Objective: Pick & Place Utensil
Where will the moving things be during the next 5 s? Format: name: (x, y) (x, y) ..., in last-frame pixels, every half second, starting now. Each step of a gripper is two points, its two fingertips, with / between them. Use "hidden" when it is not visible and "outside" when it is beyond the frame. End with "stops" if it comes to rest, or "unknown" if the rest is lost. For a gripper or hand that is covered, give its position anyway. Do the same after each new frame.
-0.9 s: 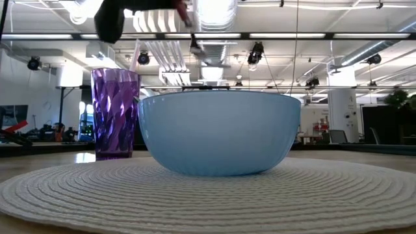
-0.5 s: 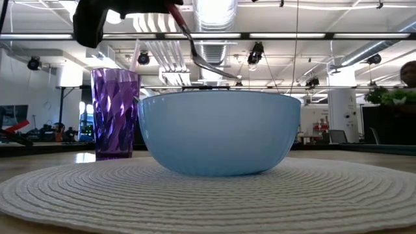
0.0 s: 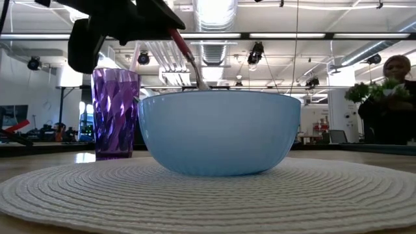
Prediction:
red-handled fork: (194, 65) (193, 96) (193, 110) (193, 111) (190, 110) (173, 120) stops
robot's left gripper: (175, 29)/(177, 27) (174, 59)/(176, 57) (174, 74)/(177, 71) (173, 78)/(180, 71) (173, 71)/(184, 63) (170, 71)/(188, 59) (169, 11)/outside outside outside outside (44, 17)/(44, 17)
robot's right gripper: outside outside outside outside outside outside outside outside outside (307, 8)/(305, 10) (311, 39)/(310, 41)

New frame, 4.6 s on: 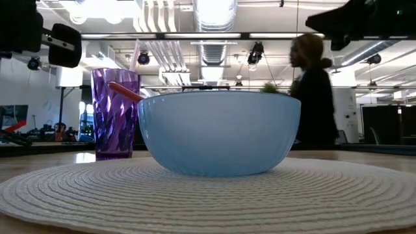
robot's left gripper: outside (45, 17)/(45, 17) (38, 16)/(38, 16) (43, 27)/(43, 27) (69, 41)/(69, 41) stops
robot's right gripper: (306, 20)/(305, 22) (313, 43)/(311, 44) (316, 38)/(315, 40) (321, 55)/(320, 57) (321, 68)/(320, 69) stops

